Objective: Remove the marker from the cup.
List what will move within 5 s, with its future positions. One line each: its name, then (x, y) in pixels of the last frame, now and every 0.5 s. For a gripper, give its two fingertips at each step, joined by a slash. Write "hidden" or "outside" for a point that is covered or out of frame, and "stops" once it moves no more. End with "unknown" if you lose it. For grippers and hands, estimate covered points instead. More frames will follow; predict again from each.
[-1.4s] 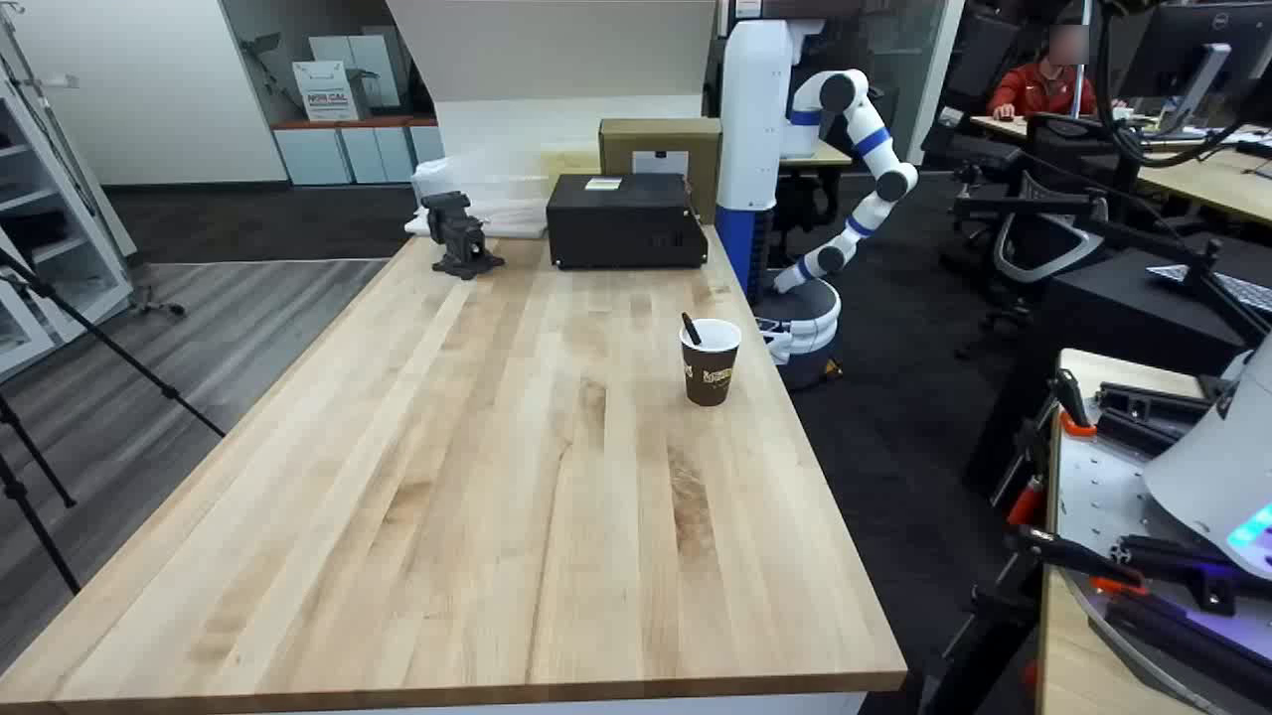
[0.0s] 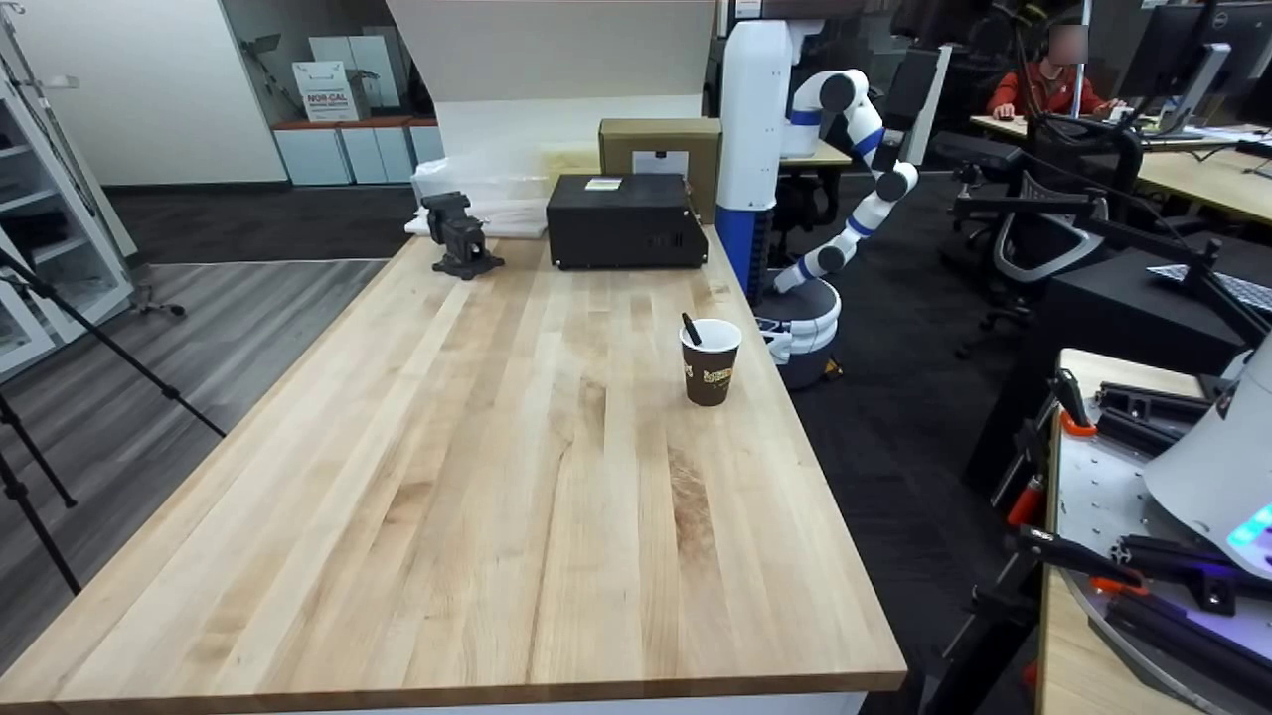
black-capped grey marker: (700, 353) (700, 353) (700, 353) (700, 353) (700, 353) (700, 353) (700, 353) (700, 353) (700, 353) (698, 346) (694, 323)
black robot gripper: (888, 159)/(878, 149) (786, 184)/(784, 170) (719, 221)/(724, 202) (703, 244)/(714, 223) (699, 275)/(710, 251) (696, 310)/(705, 283) (694, 344)/(700, 314) (683, 329)/(694, 302) (683, 327)/(693, 305) (683, 321)/(690, 305) (674, 297)/(678, 284)

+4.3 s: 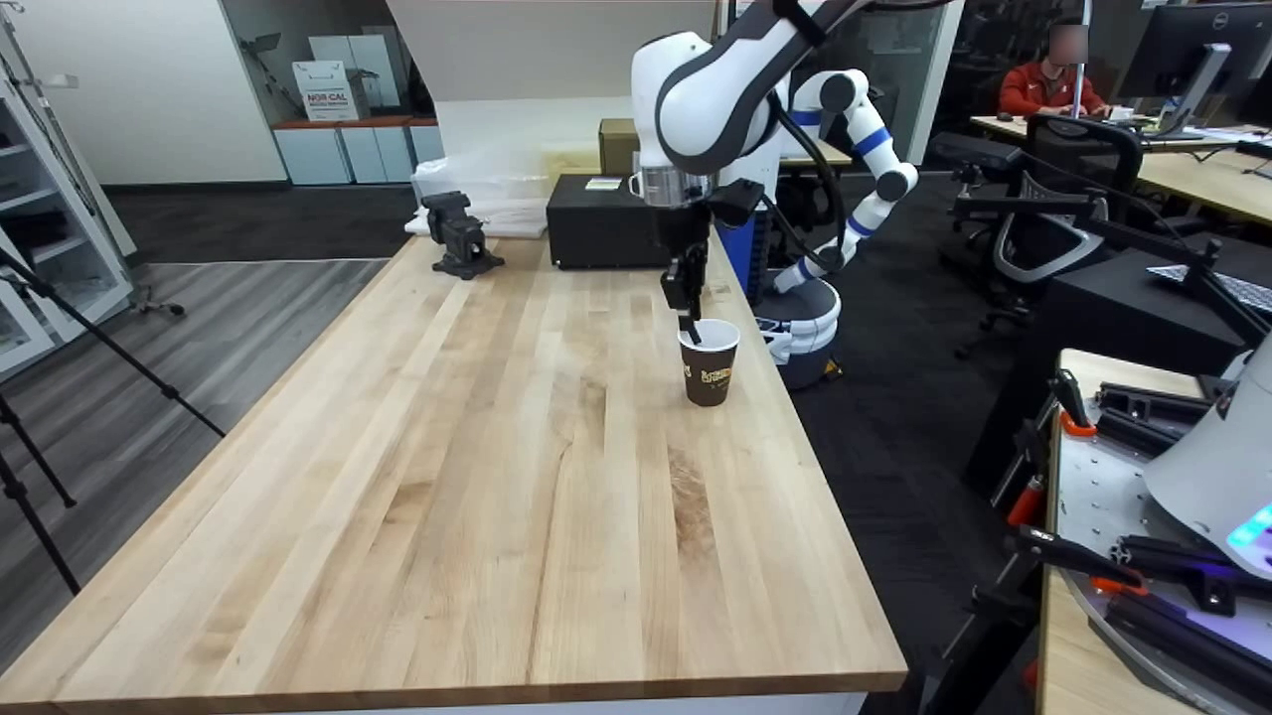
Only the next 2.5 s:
black-capped grey marker: (700, 353) (695, 330) (691, 307) (678, 312) (684, 377) (655, 467)
black robot gripper: (686, 330)/(694, 312) (677, 305)/(682, 291) (668, 281)/(670, 270) (650, 281)/(651, 273) (652, 346)/(653, 337) (677, 394)/(668, 375)

